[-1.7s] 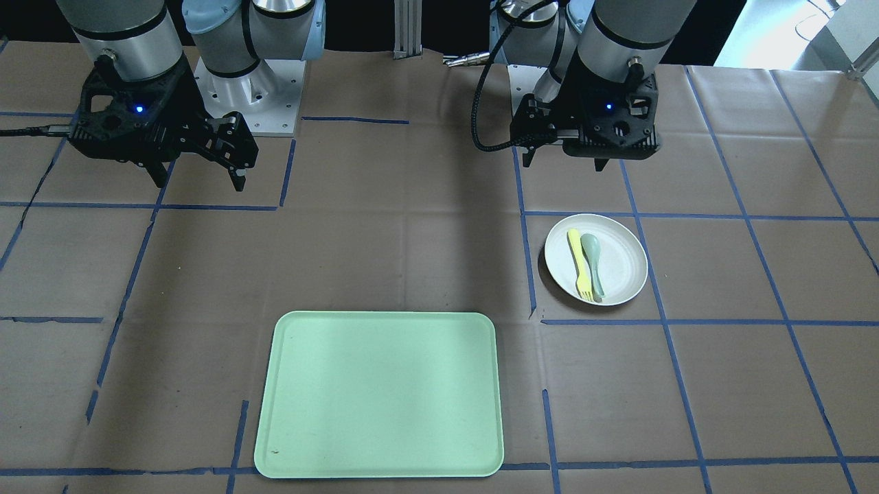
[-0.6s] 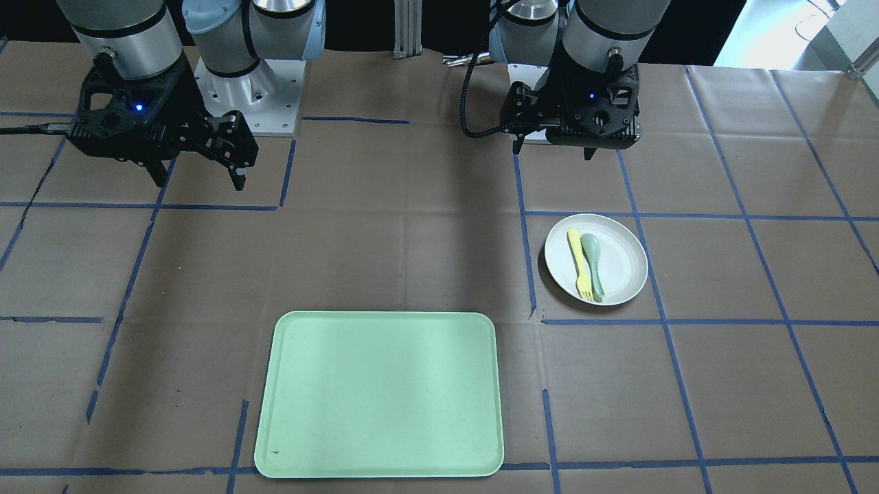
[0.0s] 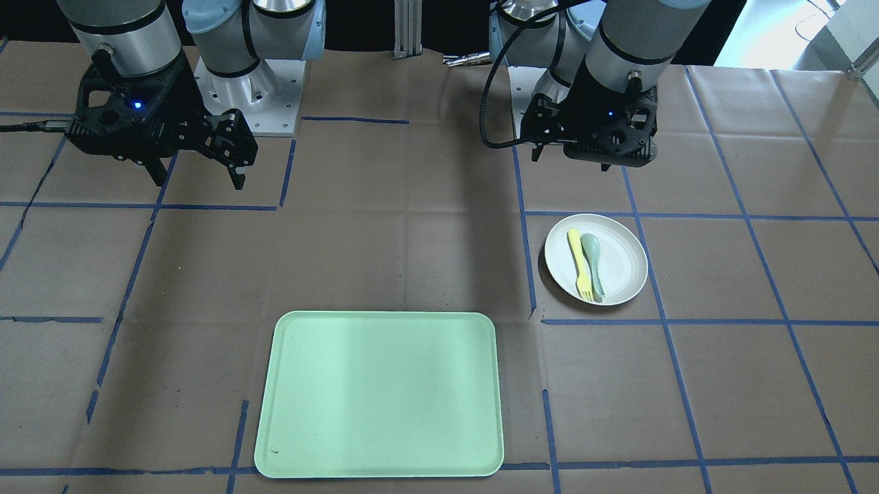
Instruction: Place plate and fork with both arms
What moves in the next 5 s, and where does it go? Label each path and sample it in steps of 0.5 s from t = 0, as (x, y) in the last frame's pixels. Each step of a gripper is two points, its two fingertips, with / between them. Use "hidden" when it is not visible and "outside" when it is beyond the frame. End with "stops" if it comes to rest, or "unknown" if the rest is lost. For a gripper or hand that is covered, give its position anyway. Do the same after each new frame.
white round plate: (596, 259) (596, 259) (596, 259) (596, 259) (596, 259) (596, 259) (595, 257) (581, 264) (562, 274) (513, 312) (426, 386)
yellow plastic fork: (580, 265) (580, 265) (580, 265) (580, 265) (580, 265) (580, 265) (580, 263) (566, 270) (548, 281) (500, 319) (415, 395)
grey-green spoon: (593, 263) (593, 263) (593, 263) (593, 263) (593, 263) (593, 263) (596, 260) (585, 267) (567, 277) (520, 315) (434, 390)
robot's left gripper: (598, 167)/(535, 158) (659, 191)/(604, 179) (682, 238)/(638, 219) (667, 269)/(633, 251) (663, 277)/(632, 262) (648, 272)/(628, 263) (639, 266)/(636, 265) (639, 265)/(638, 265) (627, 270)/(626, 270) (575, 309)/(574, 309) (490, 388)/(488, 387)

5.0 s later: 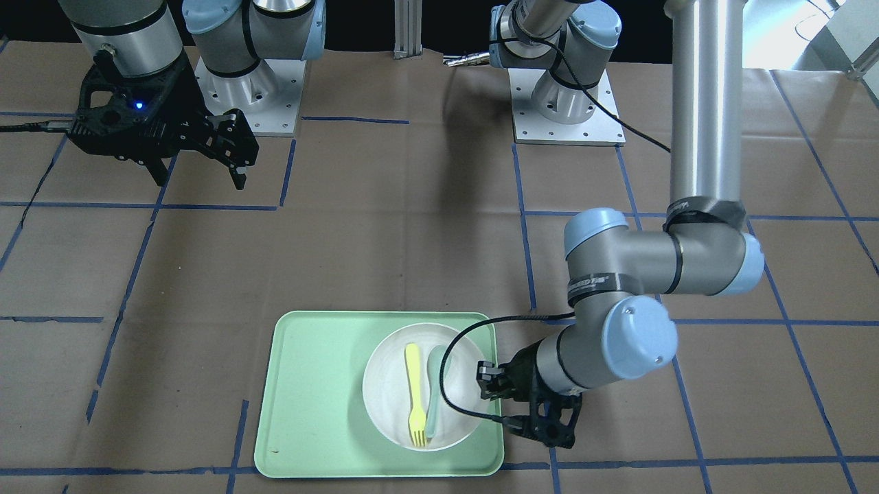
white round plate: (426, 386) (389, 399) (382, 402) stops
yellow plastic fork: (415, 395) (378, 406) (372, 409) stops
grey-green spoon: (434, 390) (398, 402) (392, 404) stops
robot's left gripper: (490, 388)/(488, 387) (443, 409)/(441, 409) (457, 404)/(431, 397) (529, 337)/(470, 322) (596, 184)/(527, 173) (607, 133)/(538, 124) stops
robot's right gripper: (240, 187)/(169, 183) (240, 187)/(169, 184) (240, 187)/(169, 184) (240, 188)/(169, 185) (238, 205)/(166, 202) (270, 263)/(195, 263) (352, 332)/(282, 333) (388, 370)/(326, 373) (389, 391)/(332, 394) (382, 395)/(332, 397) (374, 397)/(342, 398)

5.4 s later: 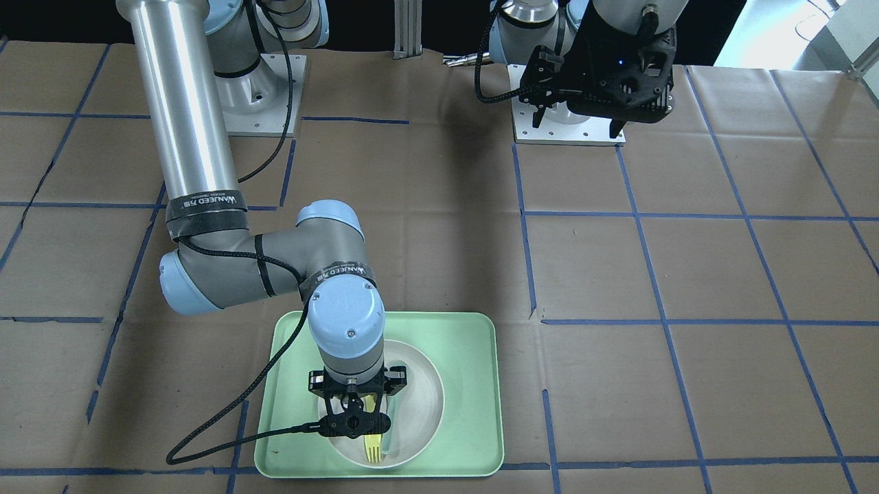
yellow plastic fork: (371, 410) (369, 410) (367, 410) (365, 410) (364, 408) (359, 405) (327, 396) (302, 399) (288, 404) stops
robot's left gripper: (607, 135)/(538, 126) (608, 134)/(538, 125) (608, 134)/(538, 125) (607, 135)/(538, 126) (606, 136)/(537, 127) (606, 136)/(537, 127) (607, 135)/(538, 126) (608, 134)/(539, 125) (621, 137)/(550, 130) stops
robot's right gripper: (376, 396)/(349, 397) (377, 397)/(351, 398) (375, 398)/(354, 399) (370, 398)/(359, 399) (369, 399)/(358, 399) (369, 385)/(357, 386) (325, 376)/(314, 376) (296, 381)/(285, 381) (297, 391)/(286, 390) (296, 393)/(276, 392) (289, 363)/(230, 361)

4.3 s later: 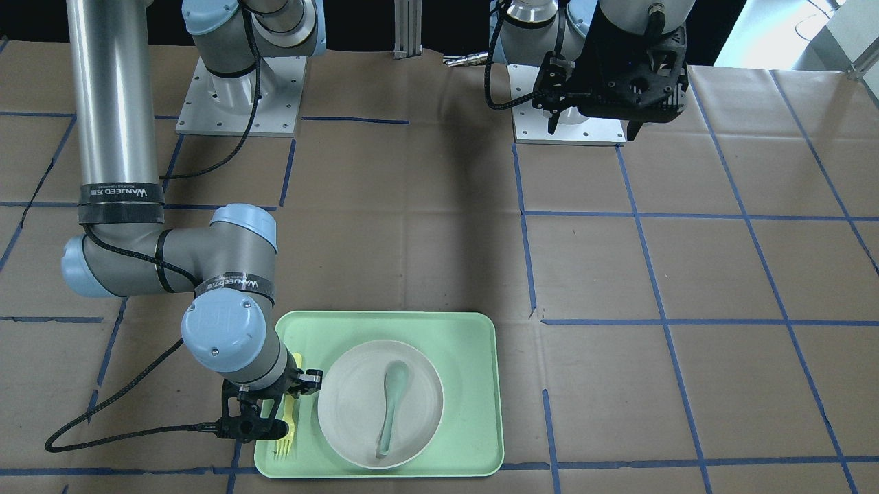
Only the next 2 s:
robot's right gripper: (296, 392)/(283, 391) (301, 384)/(253, 381) (253, 318)/(188, 317) (227, 216)/(154, 212) (238, 174)/(168, 168)

